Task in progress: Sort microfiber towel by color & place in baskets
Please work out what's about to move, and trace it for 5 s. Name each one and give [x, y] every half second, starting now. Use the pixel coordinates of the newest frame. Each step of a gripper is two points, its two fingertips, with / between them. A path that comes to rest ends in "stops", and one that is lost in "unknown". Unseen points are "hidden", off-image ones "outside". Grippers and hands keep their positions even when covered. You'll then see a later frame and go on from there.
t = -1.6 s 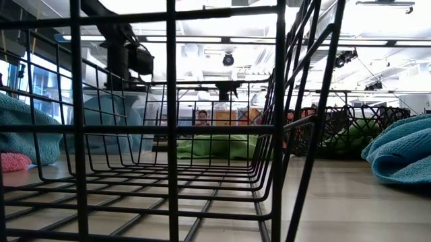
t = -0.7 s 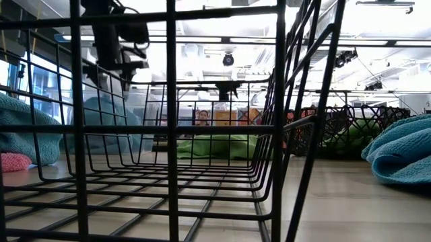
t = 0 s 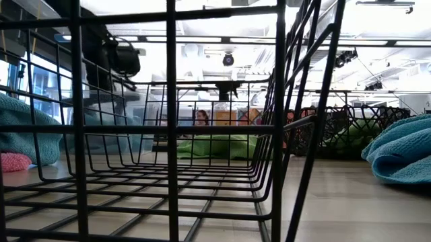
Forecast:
teal microfiber towel: [419, 133] [419, 133] [419, 133] [419, 133] [419, 133] [419, 133] [419, 133] [419, 133] [419, 133] [420, 132] [418, 116]
robot's left gripper: [101, 131]/[118, 129] [112, 121]/[127, 118] [124, 87]/[136, 82] [147, 23]/[151, 9] [146, 21]/outside outside [144, 8]/outside [145, 7]/outside [145, 7]/outside [148, 4]/outside outside
robot's right gripper: outside outside outside outside outside outside [327, 18]/[327, 38] outside outside outside outside

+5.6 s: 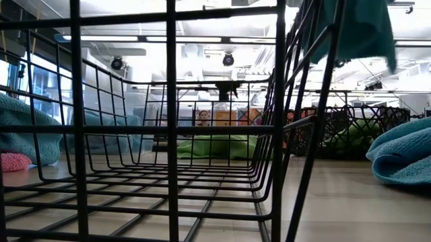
teal microfiber towel: [350, 27] [292, 15] [256, 9] [225, 4] [228, 2] [218, 3] [174, 10] [128, 36] [108, 82] [106, 109] [109, 114]
robot's left gripper: outside outside outside outside outside outside outside [123, 37]/[123, 37] [112, 80]/[112, 80] [114, 117]/[115, 117] [110, 111]/[123, 108]

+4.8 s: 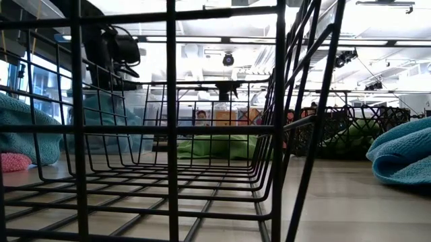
teal microfiber towel: [22, 130] [22, 130] [22, 130] [22, 130] [22, 130] [24, 126] [27, 120] [62, 91] [119, 48] [127, 37] [133, 38]
robot's left gripper: [109, 119]/[118, 118] [117, 88]/[131, 83] [122, 18]/[127, 1] outside outside outside outside outside outside outside outside

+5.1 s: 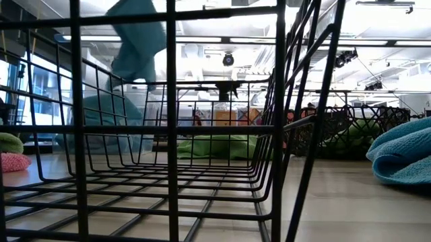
teal microfiber towel: [110, 114] [110, 114] [110, 114] [110, 116] [109, 118] [108, 122] [108, 124] stops
teal microfiber towel: [135, 38] [129, 44] [115, 67] [118, 79] [114, 87] [112, 100] [112, 107] [114, 108] [115, 110] stops
robot's left gripper: outside outside [125, 33]/[125, 33] [107, 38]/[107, 38] [110, 47]/[110, 47] [115, 92]/[115, 92] [109, 123]/[109, 123] [116, 129]/[118, 129] [113, 120]/[123, 121] [111, 92]/[122, 91] [147, 32]/[154, 22]

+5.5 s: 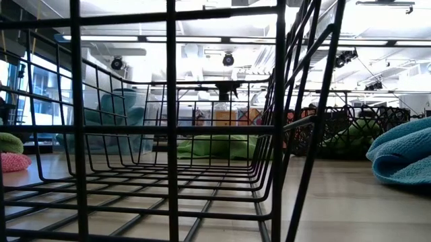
blue microfiber towel: [407, 144] [407, 144] [407, 144] [407, 144] [407, 144] [407, 144] [404, 112] [357, 69] [310, 34] [267, 47] [224, 61]

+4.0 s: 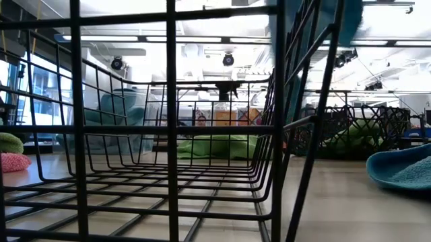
blue microfiber towel: [310, 34] [267, 47] [224, 61] [219, 50] [215, 39] [210, 28] [211, 31] [193, 31] [147, 29] [115, 29] [113, 53]
robot's left gripper: outside outside outside outside outside outside outside outside outside outside [128, 41]/[128, 41]
robot's right gripper: outside outside outside outside outside outside outside outside outside outside outside/[270, 6]

